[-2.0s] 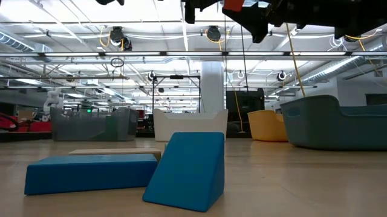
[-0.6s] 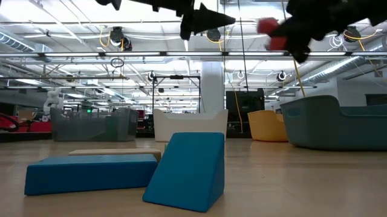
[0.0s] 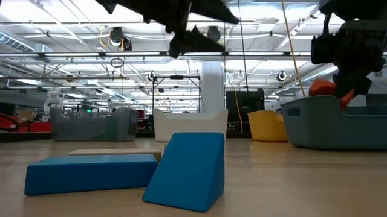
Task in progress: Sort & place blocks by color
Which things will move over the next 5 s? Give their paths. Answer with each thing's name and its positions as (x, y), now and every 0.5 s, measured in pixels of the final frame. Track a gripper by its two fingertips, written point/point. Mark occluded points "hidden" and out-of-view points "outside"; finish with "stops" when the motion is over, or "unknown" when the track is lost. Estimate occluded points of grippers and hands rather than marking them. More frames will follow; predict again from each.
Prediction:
small blue block: hidden hidden hidden hidden hidden hidden hidden (11, 141) (174, 106) (183, 93) hidden
robot's left gripper: (224, 47)/(237, 20) (206, 73)/(218, 42) (56, 106)/(60, 83) outside outside outside outside (16, 156)/(22, 152) (179, 109)/(182, 105) (186, 92)/(189, 89) (182, 98)/(185, 96)
robot's right gripper: (334, 97)/(334, 104) (332, 93)/(334, 110) (303, 49)/(301, 80) (293, 45)/(288, 72) (294, 46)/(287, 72) (288, 50)/(284, 73) (286, 52)/(283, 74) (277, 56)/(279, 74) (269, 50)/(272, 69) (267, 49)/(267, 69) (265, 39)/(264, 57)

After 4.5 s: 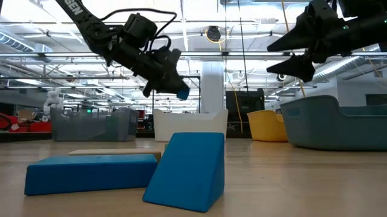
flat natural wood block: (115, 156) (115, 156) (115, 156) (115, 156) (115, 156) (115, 156) (115, 156) (115, 156) (115, 156) (119, 155) (125, 155)
robot's left gripper: (186, 92)/(189, 89) (182, 98)/(185, 96) (187, 93)/(193, 86) (193, 86)/(194, 73) (133, 108)/(129, 87) (117, 95)/(110, 72) (120, 116)/(105, 94) (129, 148)/(109, 131) (121, 152)/(95, 141) (116, 168)/(92, 168) (125, 169)/(111, 175)
robot's right gripper: (267, 49)/(267, 69) (265, 39)/(264, 57) (265, 27)/(262, 47) outside/(259, 21) outside/(256, 19) outside/(255, 22) outside/(255, 22) outside/(255, 26) outside/(256, 30) outside/(256, 33) (272, 3)/(256, 36)

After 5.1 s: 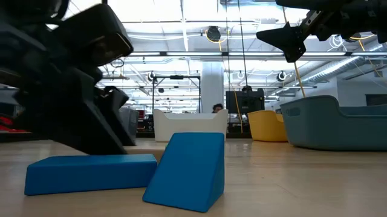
flat natural wood block: (126, 156) (179, 107) (220, 63) (226, 60) (227, 55) (230, 51) (231, 51) (232, 59) (246, 74) (269, 86) hidden
robot's left gripper: (127, 169)/(116, 175) (172, 124)/(169, 126) (213, 65)/(216, 65) (220, 61)/(224, 61) (221, 56)/(226, 56) (224, 52)/(229, 52) (225, 51)/(229, 51) (224, 46)/(233, 46) (219, 43)/(232, 42) (219, 48)/(233, 43) (218, 55)/(231, 49)
robot's right gripper: (272, 3)/(256, 36) (266, 6)/(255, 40) (251, 29)/(254, 63) (243, 38)/(247, 68) (240, 35)/(243, 64) (236, 31)/(239, 59) (233, 42)/(235, 56) (234, 49)/(234, 52) (246, 68)/(247, 70) (283, 95)/(285, 95) (295, 104)/(301, 104)

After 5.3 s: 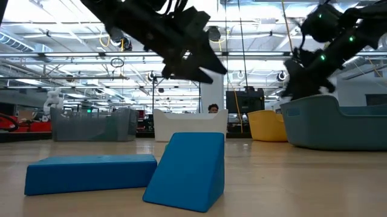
long blue rectangular block: (90, 174) (90, 174) (90, 174) (90, 174) (90, 174) (90, 174) (95, 171) (116, 150) (157, 109) (183, 93) hidden
robot's left gripper: (213, 79)/(225, 70) (176, 108)/(179, 80) (123, 100)/(118, 51) (100, 134)/(87, 93) (130, 132)/(110, 105) (133, 179)/(102, 208) (116, 202)/outside (131, 158)/(125, 165) (173, 109)/(177, 109) (196, 90)/(203, 90) (188, 105)/(195, 105)
robot's right gripper: (282, 98)/(291, 100) (253, 35)/(253, 52) (250, 10)/(244, 34) outside/(250, 26) outside/(253, 25) outside/(252, 28) outside/(253, 30) outside/(253, 29) outside/(253, 29) (257, 5)/(250, 33) (255, 9)/(249, 35)

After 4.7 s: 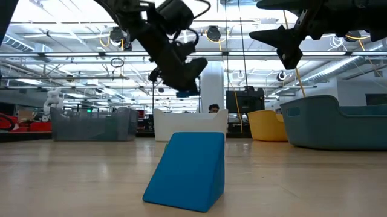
robot's left gripper: (191, 93)/(197, 93) (186, 108)/(195, 107) (189, 109)/(198, 108) (211, 80)/(217, 69) (177, 68)/(181, 43) (118, 89)/(123, 66) (84, 99)/(88, 80) (65, 94)/(64, 72) (61, 92)/(59, 70) (63, 92)/(63, 70) (62, 92)/(63, 70)
robot's right gripper: (255, 8)/(249, 35) (255, 11)/(249, 37) (255, 12)/(250, 38) (256, 22)/(251, 46) (235, 16)/(232, 35) (234, 27)/(218, 39) (209, 56)/(194, 64) (212, 70)/(190, 79) (210, 84)/(173, 79) (231, 136)/(189, 117) (208, 129)/(166, 102)

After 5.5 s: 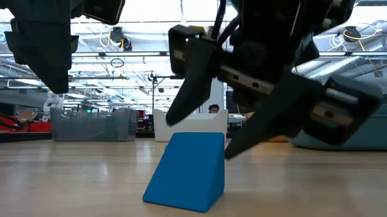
green block: (179, 157) (164, 160) hidden hidden hidden (238, 39) (243, 58) (243, 61) (237, 51) (229, 38) (225, 36)
robot's left gripper: (62, 92)/(63, 70) (63, 92)/(63, 70) (70, 93)/(72, 72) (73, 93)/(75, 72) (156, 80)/(167, 63) (207, 56)/(219, 39) (218, 57)/(225, 40) (222, 66)/(226, 50) (224, 61)/(227, 45) (228, 46)/(230, 28) (228, 46)/(230, 28)
robot's right gripper: (215, 138)/(167, 110) (205, 152)/(160, 128) (209, 151)/(172, 140) (182, 140)/(170, 139) (199, 72)/(194, 72) (240, 38)/(236, 39) (247, 61)/(246, 62) (245, 61)/(244, 60) (238, 45)/(236, 45) (231, 32)/(229, 30) (227, 29)/(225, 26)

